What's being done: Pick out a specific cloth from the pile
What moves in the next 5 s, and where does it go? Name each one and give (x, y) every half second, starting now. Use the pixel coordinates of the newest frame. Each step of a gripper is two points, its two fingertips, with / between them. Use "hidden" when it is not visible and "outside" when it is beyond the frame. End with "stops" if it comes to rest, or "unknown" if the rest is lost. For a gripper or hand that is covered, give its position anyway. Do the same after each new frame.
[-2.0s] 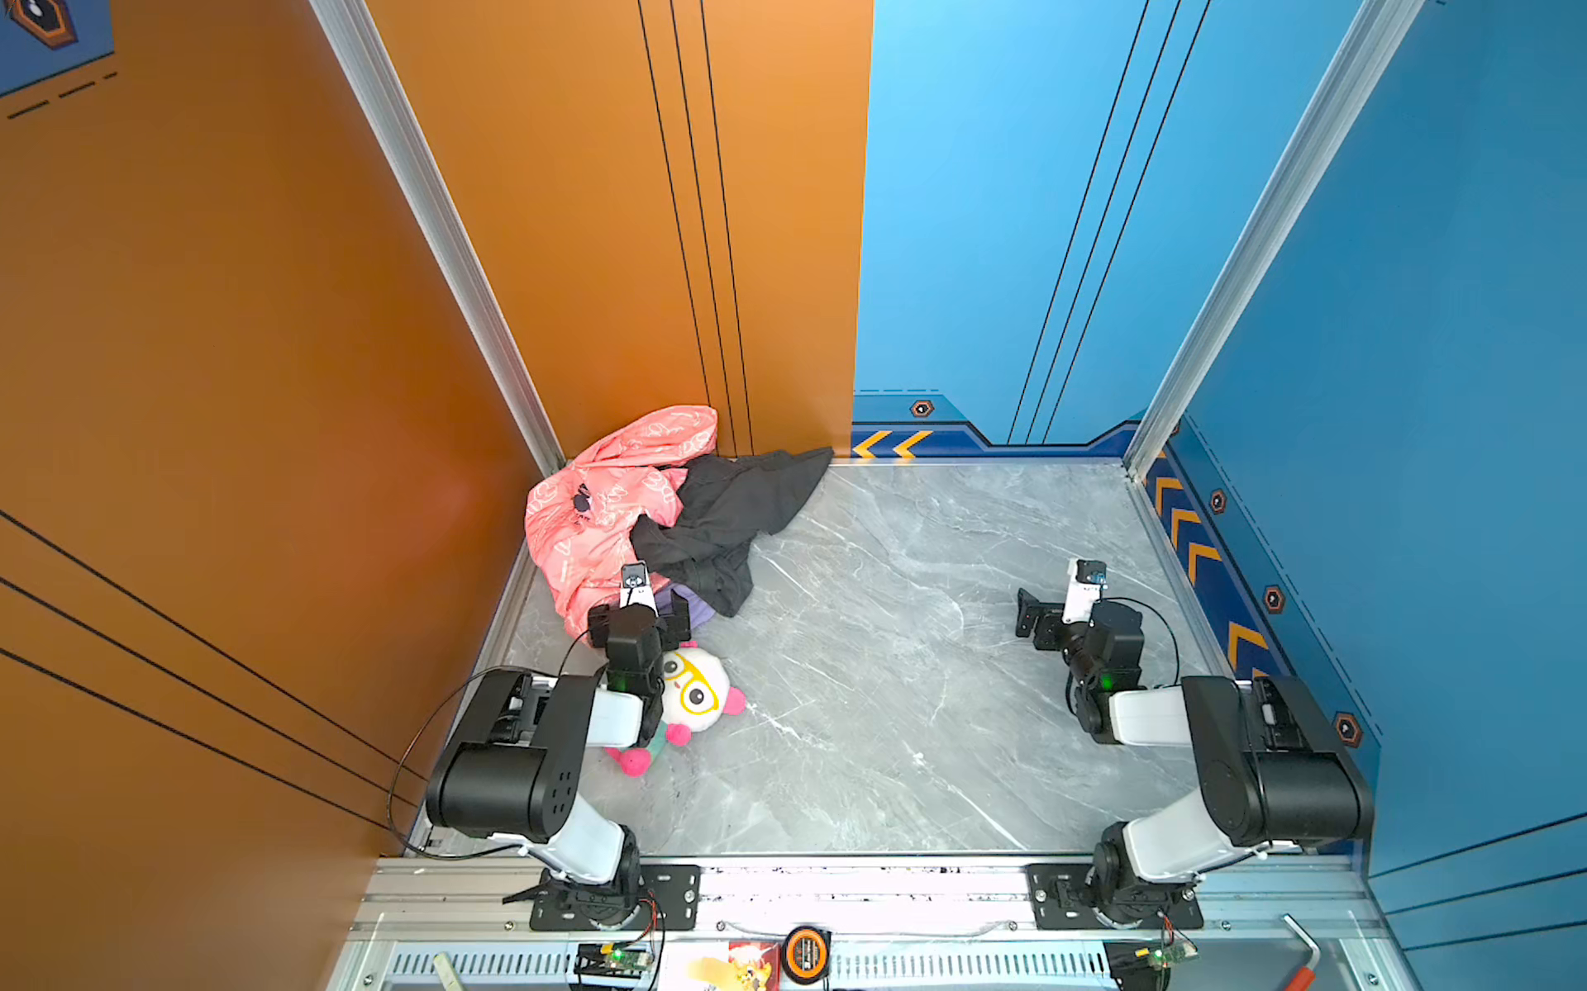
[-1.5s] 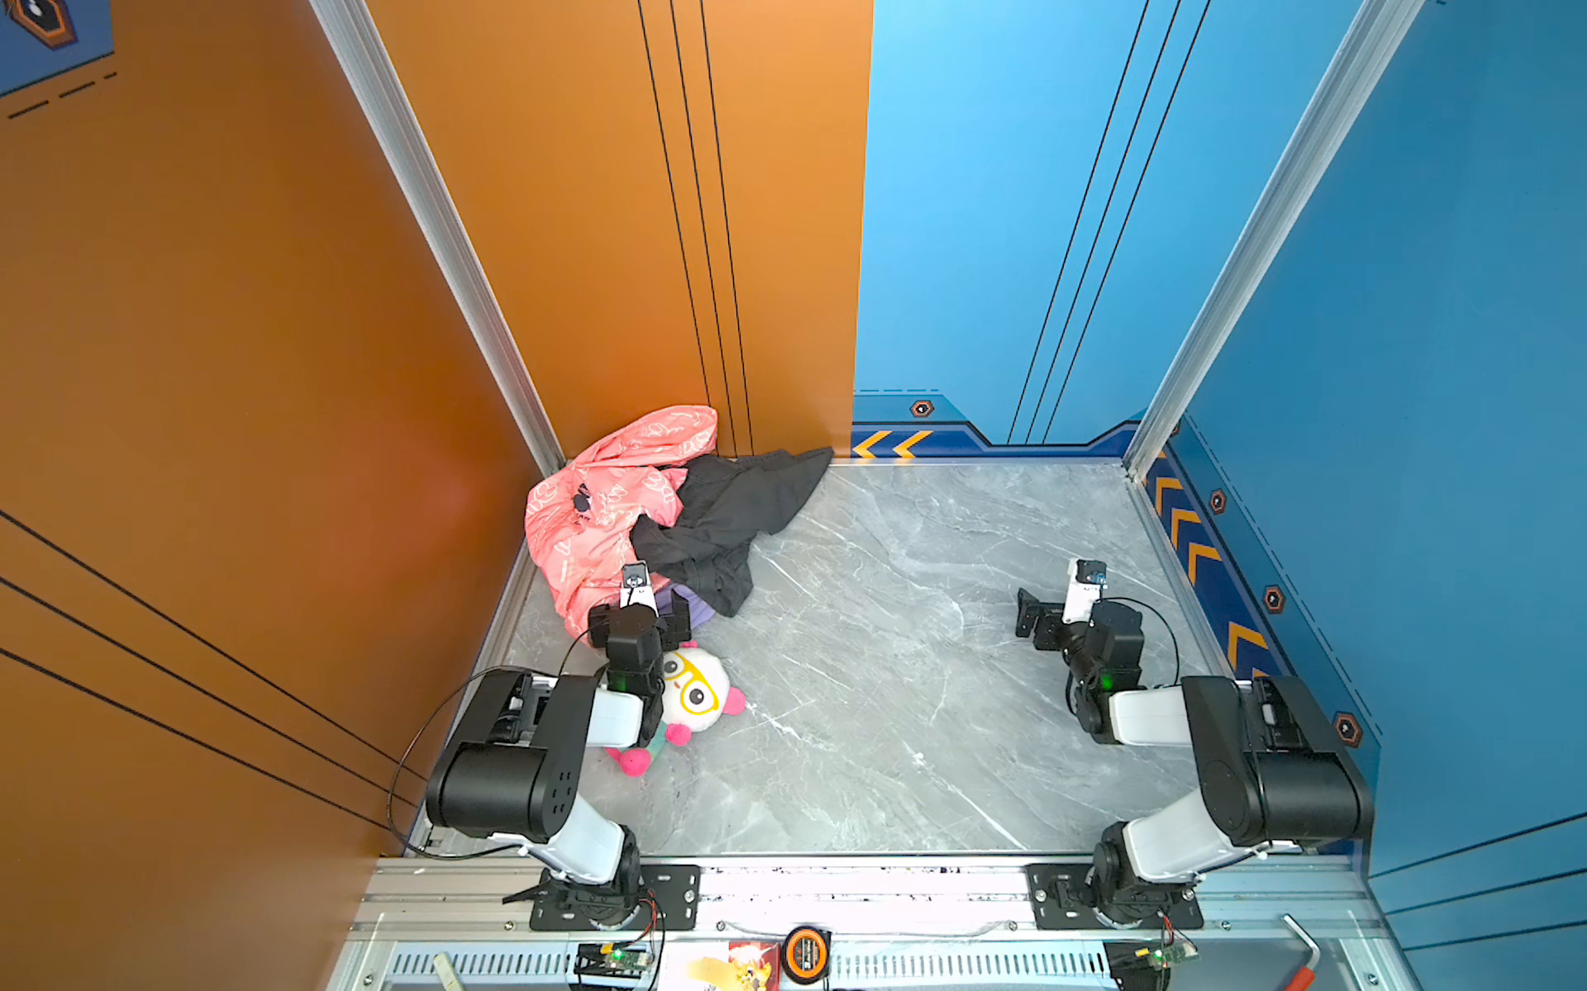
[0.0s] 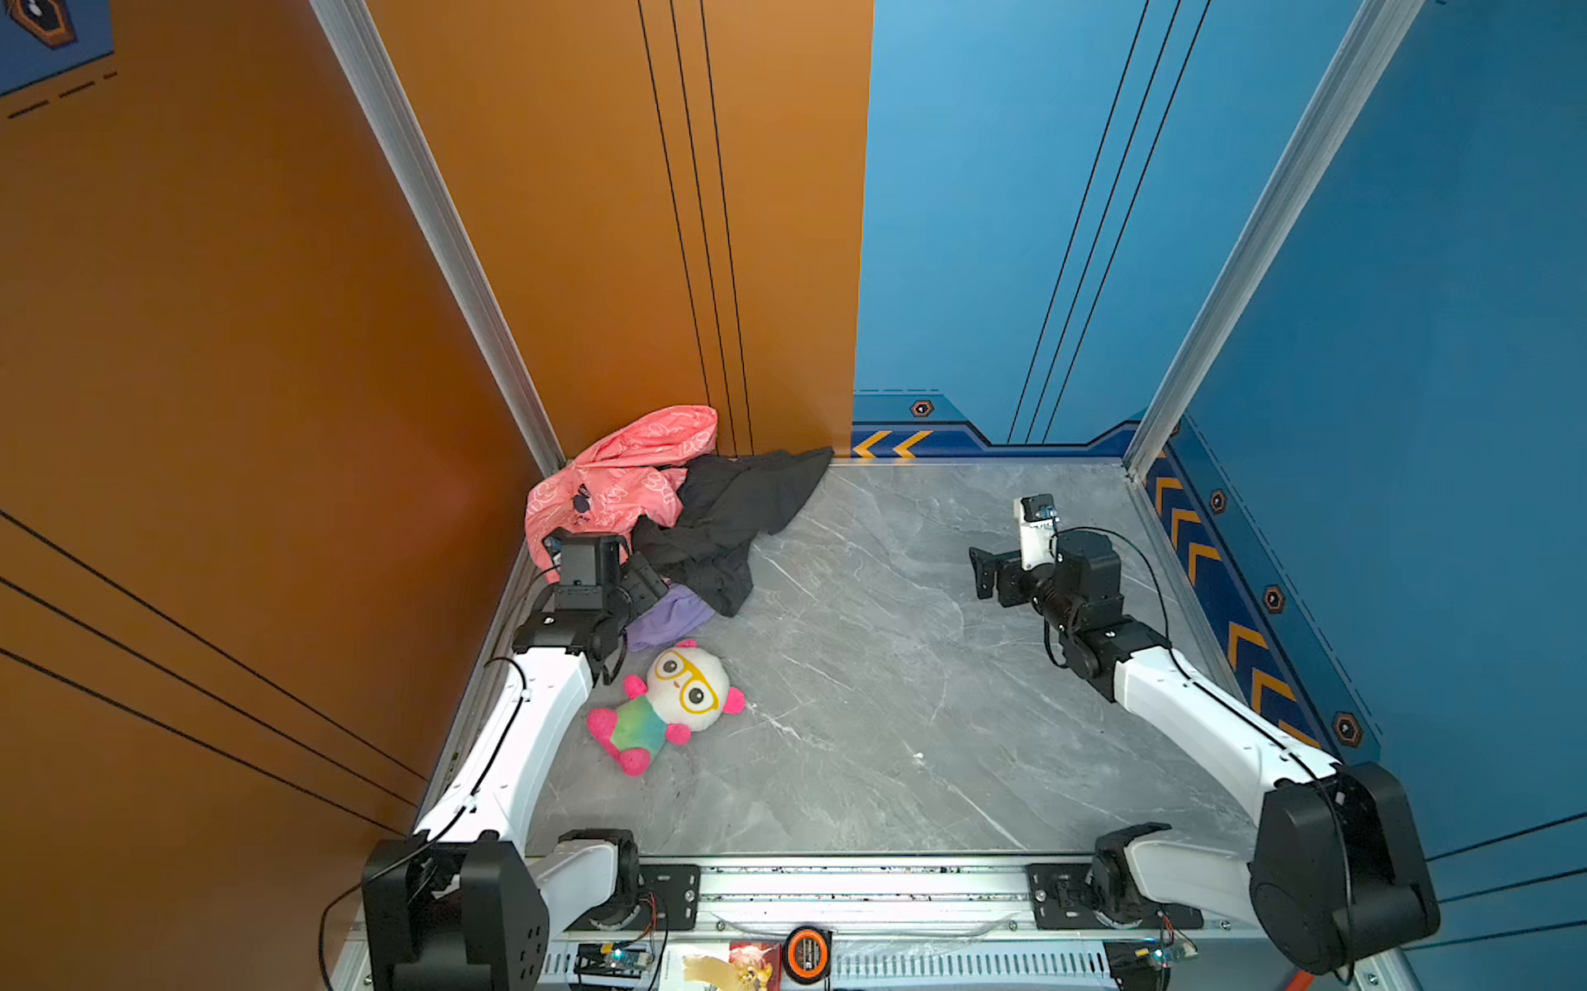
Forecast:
purple cloth: (665, 609) (658, 614) (653, 615) (659, 607) (665, 600) (662, 582) (657, 562) (670, 523) (682, 485) (709, 451) (754, 500)
robot's left gripper: (602, 610)/(648, 574) (650, 619)/(685, 598) (676, 624)/(684, 620) (674, 603)/(676, 603) (661, 559)/(662, 559) (651, 525)/(653, 525) (644, 493)/(645, 492) (630, 444)/(631, 443) (629, 357)/(630, 357) (686, 282)/(687, 282) (768, 338)/(769, 338)
robot's right gripper: (972, 551)/(1032, 539) (960, 557)/(1018, 544) (955, 560)/(1011, 547) (957, 556)/(1013, 544) (957, 554)/(1013, 543) (957, 552)/(1013, 541) (957, 552)/(1013, 540) (958, 549)/(1015, 536) (959, 534)/(1017, 520) (932, 459)/(986, 435) (812, 456)/(850, 419)

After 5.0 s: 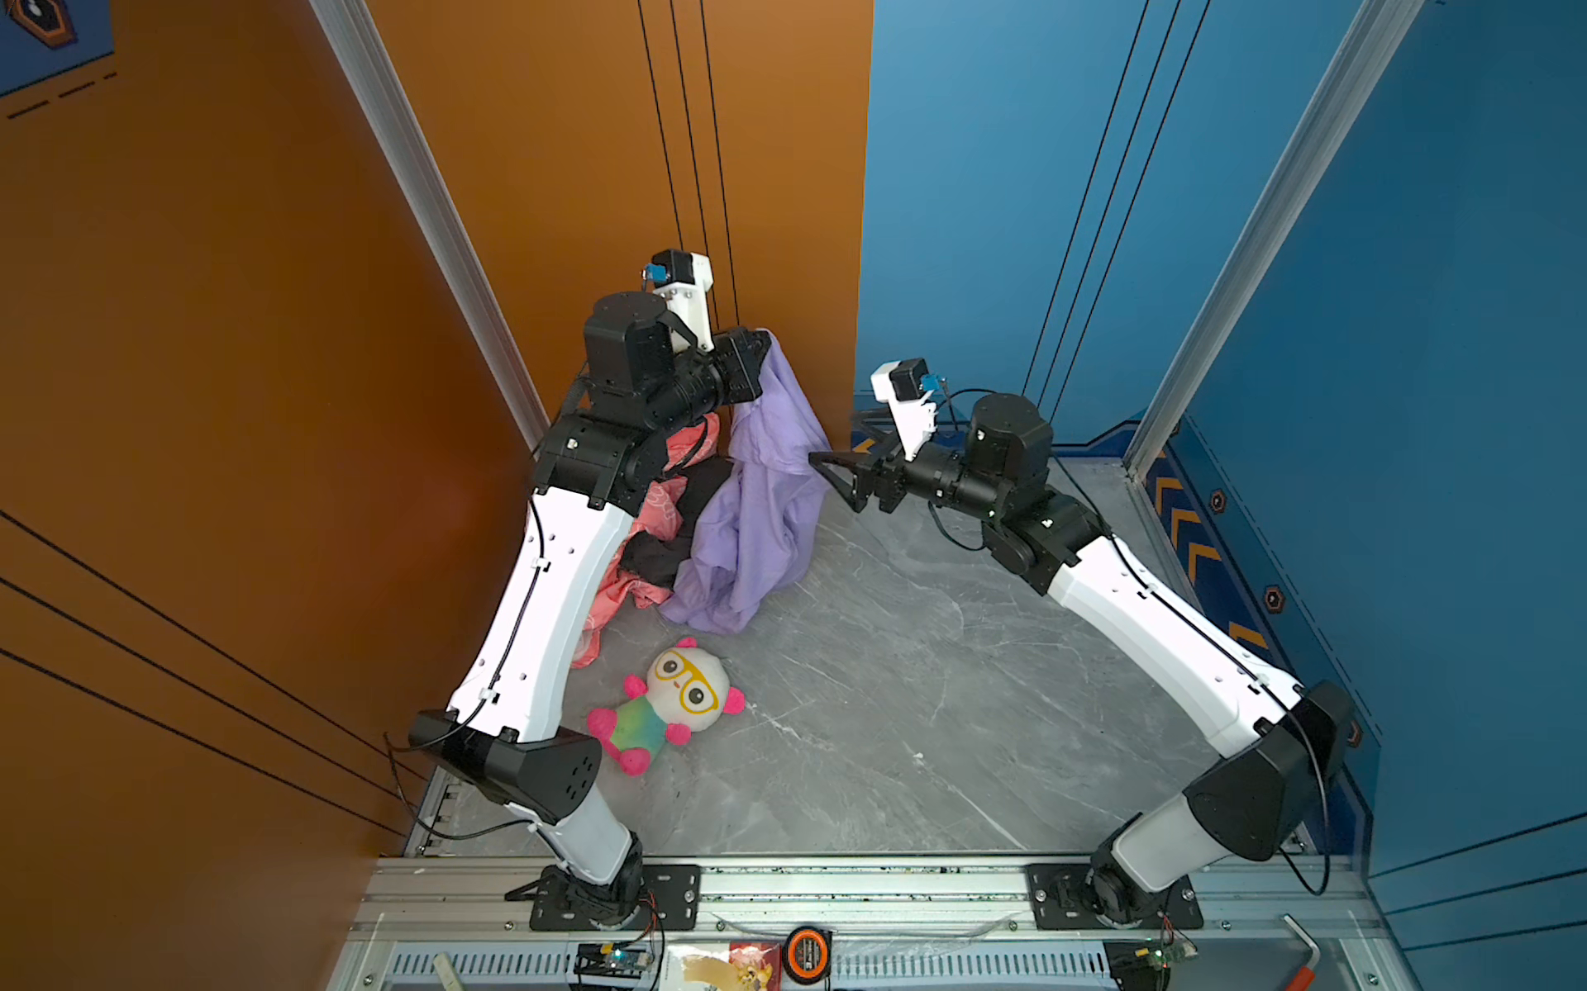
purple cloth: (754, 500) (764, 515) (769, 518) (808, 505) (870, 481) (1019, 421) (1042, 442) (1035, 517) (1037, 524) stops
robot's left gripper: (768, 338)/(769, 338) (787, 367)/(788, 366) (778, 374)/(783, 373) (717, 380)/(776, 364) (709, 386)/(772, 369) (700, 388)/(764, 371) (694, 391)/(758, 375) (692, 411)/(755, 394) (689, 418)/(751, 400) (665, 434)/(728, 414) (626, 485)/(693, 469)
robot's right gripper: (812, 456)/(850, 419) (793, 462)/(811, 448) (813, 445)/(814, 444) (874, 354)/(876, 353) (962, 270)/(964, 270) (1068, 204)/(1069, 203) (1100, 275)/(1101, 275) (1126, 494)/(1128, 494) (1142, 573)/(1146, 574) (1129, 578)/(1193, 603) (1075, 466)/(1142, 480)

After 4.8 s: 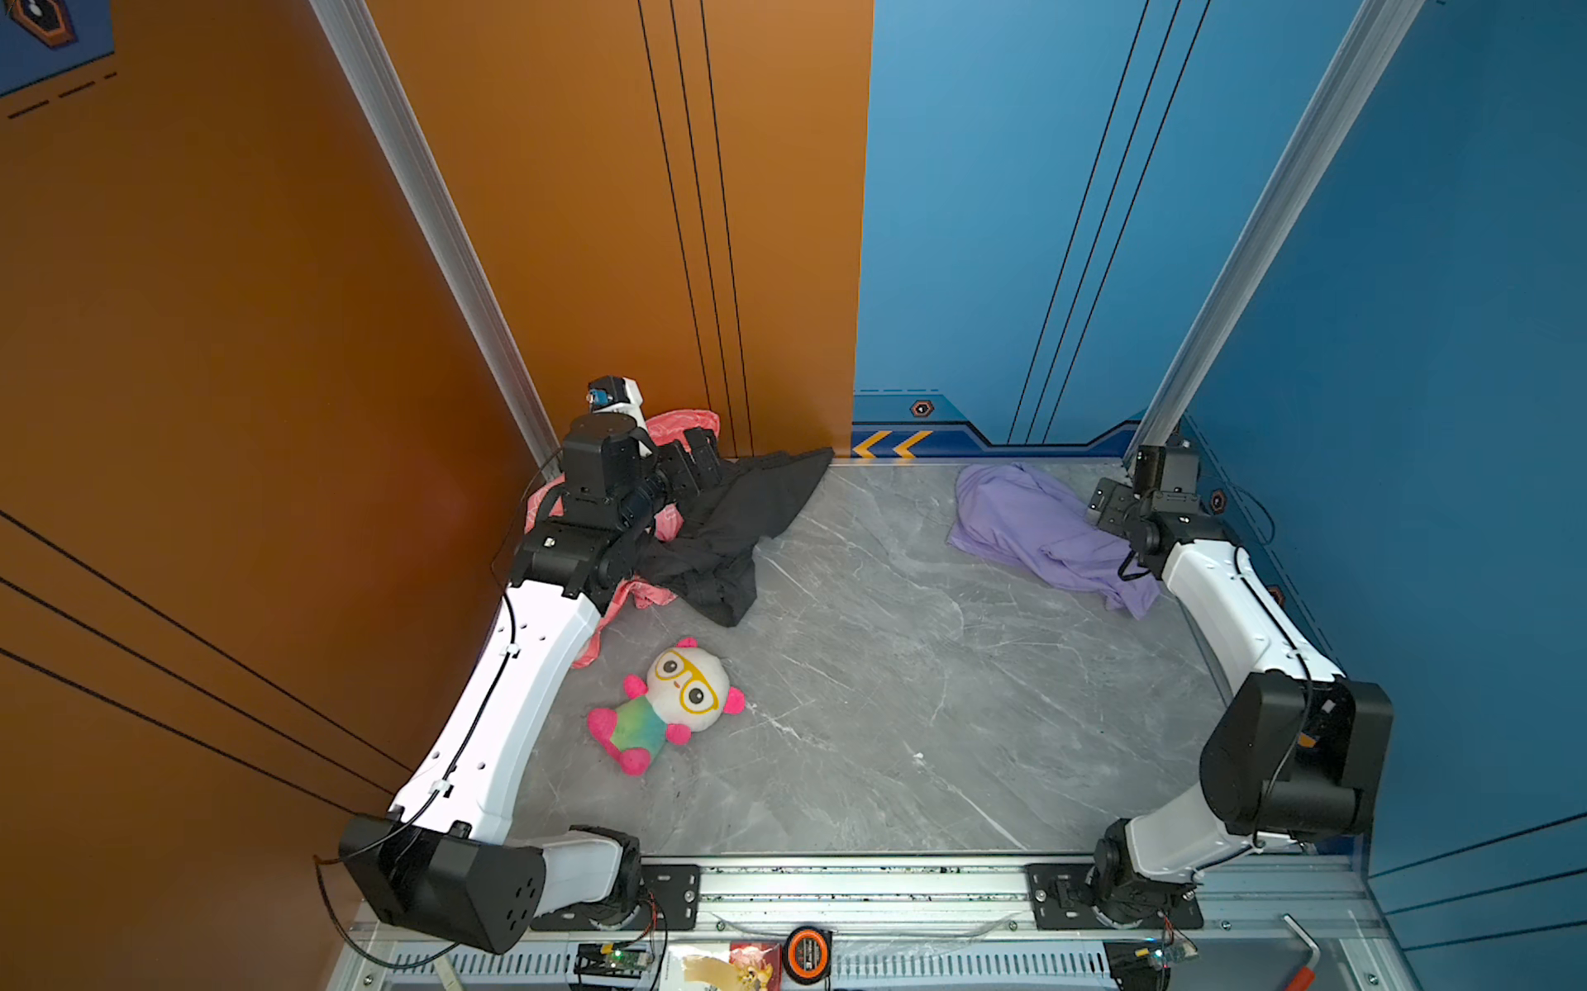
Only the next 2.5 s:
robot's left gripper: (647, 455)/(711, 436) (609, 538)/(678, 530) (607, 580)/(671, 573) (601, 573)/(663, 567) (604, 592)/(666, 586) (615, 600)/(674, 595)
robot's right gripper: (1107, 500)/(1173, 524) (1050, 476)/(1118, 479) (1052, 567)/(1115, 573) (1039, 561)/(1098, 566) (1025, 596)/(1084, 600) (1018, 599)/(1076, 601)

